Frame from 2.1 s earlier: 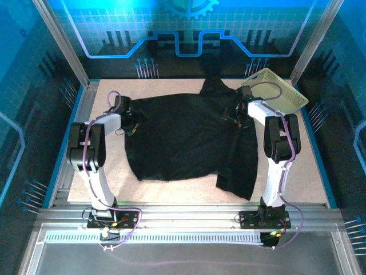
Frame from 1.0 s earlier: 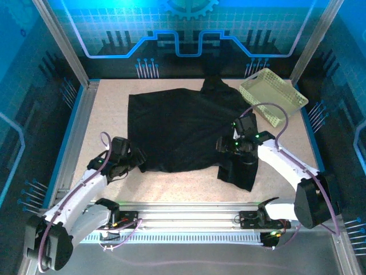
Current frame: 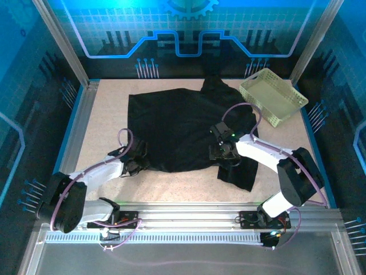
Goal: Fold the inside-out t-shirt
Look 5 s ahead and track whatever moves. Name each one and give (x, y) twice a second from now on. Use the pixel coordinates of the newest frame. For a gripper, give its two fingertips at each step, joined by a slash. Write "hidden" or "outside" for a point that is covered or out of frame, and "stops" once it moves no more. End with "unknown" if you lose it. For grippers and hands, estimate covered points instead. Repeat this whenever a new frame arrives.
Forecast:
robot's left gripper: (143, 163)/(143, 163) (142, 156)/(142, 156) (134, 143)/(134, 143) (136, 144)/(136, 144) (128, 140)/(128, 140) (136, 124)/(138, 122) (125, 131)/(138, 124) (137, 143)/(146, 138) (141, 140)/(143, 139) (127, 134)/(127, 134) (124, 135)/(124, 135)
robot's right gripper: (215, 154)/(231, 154) (229, 162)/(230, 162) (246, 140)/(248, 140) (225, 169)/(236, 169) (242, 152)/(243, 152) (231, 125)/(232, 125) (228, 124)/(242, 122) (231, 146)/(245, 146) (231, 144)/(245, 145) (234, 143)/(248, 145) (215, 158)/(224, 158)

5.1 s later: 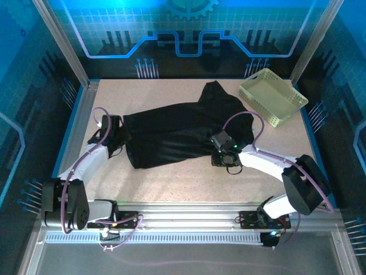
black t-shirt: (190, 128) (190, 128) (190, 128) (190, 128) (190, 128) (190, 128) (190, 128) (192, 124) (194, 121) (209, 135) (191, 114)
robot's left gripper: (124, 135)/(124, 135) (124, 137)/(124, 136) (124, 137)/(124, 136) (125, 137)/(125, 137) (125, 137)/(125, 137) (125, 137)/(125, 137) (125, 137)/(125, 137) (123, 135)/(123, 135) (103, 120)/(103, 120) (81, 108)/(81, 108) (107, 88)/(107, 88)
robot's right gripper: (216, 160)/(223, 160) (230, 146)/(237, 147) (223, 151)/(229, 152) (218, 151)/(224, 153) (219, 152)/(225, 154) (218, 151)/(224, 153) (221, 149)/(224, 150) (235, 143)/(235, 143) (291, 113)/(292, 113) (319, 85)/(320, 85) (265, 58)/(265, 58)

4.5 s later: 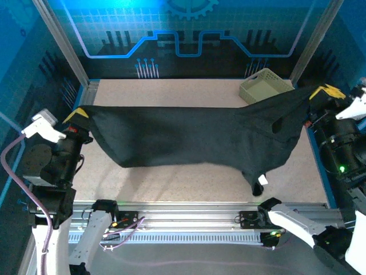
black t-shirt: (209, 135) (191, 114) (181, 83) (181, 77) (181, 113) (181, 125) (181, 135) (180, 139) (180, 136) (180, 133) (180, 132)
robot's left gripper: (81, 109)/(81, 108) (107, 88)/(107, 88) (85, 34)/(85, 33) (102, 79)/(102, 79) (117, 141)/(117, 141) (115, 168)/(116, 167) (100, 174)/(100, 174) (101, 167)/(101, 167) (108, 158)/(108, 157) (108, 151)/(108, 151) (108, 147)/(108, 147)
robot's right gripper: (319, 85)/(320, 85) (265, 59)/(266, 59) (272, 4)/(273, 4) (254, 60)/(254, 60) (250, 141)/(250, 142) (255, 168)/(255, 169) (257, 175)/(258, 175) (253, 173)/(254, 173) (243, 141)/(243, 141) (236, 120)/(236, 120) (230, 114)/(230, 114)

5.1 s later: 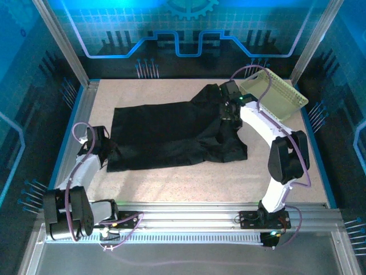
black t-shirt: (180, 132) (180, 132) (180, 132) (179, 132) (179, 132) (181, 133) (185, 142) stops
robot's left gripper: (108, 148)/(110, 145) (109, 147)/(119, 136) (121, 163)/(131, 153) (117, 163)/(126, 151) (127, 146)/(138, 136) (135, 159)/(147, 150) (137, 165)/(149, 156) (125, 120)/(138, 110) (119, 115)/(129, 108) (119, 116)/(126, 111) (122, 115)/(124, 114)
robot's right gripper: (227, 114)/(232, 114) (237, 135)/(250, 137) (236, 150)/(247, 155) (244, 150)/(255, 155) (211, 137)/(223, 138) (225, 148)/(236, 154) (237, 149)/(250, 156) (224, 108)/(237, 111) (220, 102)/(233, 103) (218, 101)/(231, 102) (219, 97)/(230, 99)

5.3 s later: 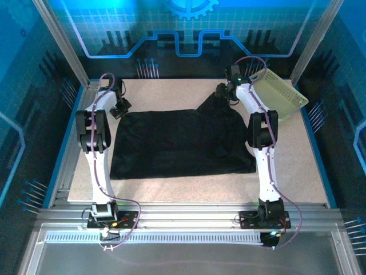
black t-shirt: (185, 142) (185, 142) (185, 142) (185, 141) (185, 139) (185, 140) (184, 141) (184, 142) (184, 147) (184, 151) (184, 151)
robot's left gripper: (123, 114)/(123, 114) (123, 115)/(123, 114) (123, 116)/(123, 116) (121, 114)/(121, 114) (117, 114)/(117, 114) (116, 108)/(116, 108) (114, 112)/(114, 112) (114, 123)/(114, 123) (112, 136)/(112, 136) (112, 155)/(112, 155) (105, 153)/(109, 147)
robot's right gripper: (219, 94)/(228, 96) (222, 97)/(229, 99) (223, 98)/(223, 98) (225, 86)/(225, 86) (225, 84)/(225, 85) (225, 85)/(225, 85) (228, 87)/(229, 87) (233, 105)/(234, 105) (239, 122)/(239, 122) (243, 144)/(243, 144) (242, 133)/(250, 136)

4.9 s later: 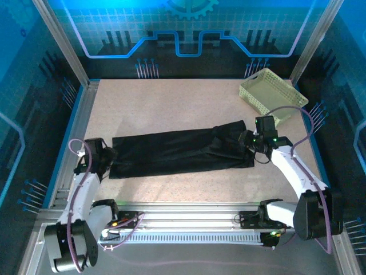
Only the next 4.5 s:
black t-shirt: (184, 151) (184, 151) (182, 152) (181, 152) (176, 152) stops
robot's left gripper: (107, 160)/(112, 153) (123, 145)/(129, 138) (116, 154)/(121, 146) (127, 137)/(134, 129) (119, 144)/(123, 135) (117, 135)/(124, 125) (117, 139)/(122, 129) (114, 135)/(119, 124) (124, 154)/(131, 143) (121, 152)/(127, 140)
robot's right gripper: (243, 138)/(251, 142) (221, 128)/(229, 130) (230, 144)/(238, 147) (217, 120)/(225, 123) (235, 132)/(242, 136) (220, 116)/(228, 119) (224, 124)/(231, 128) (230, 119)/(238, 123) (221, 143)/(229, 146) (227, 144)/(237, 148)

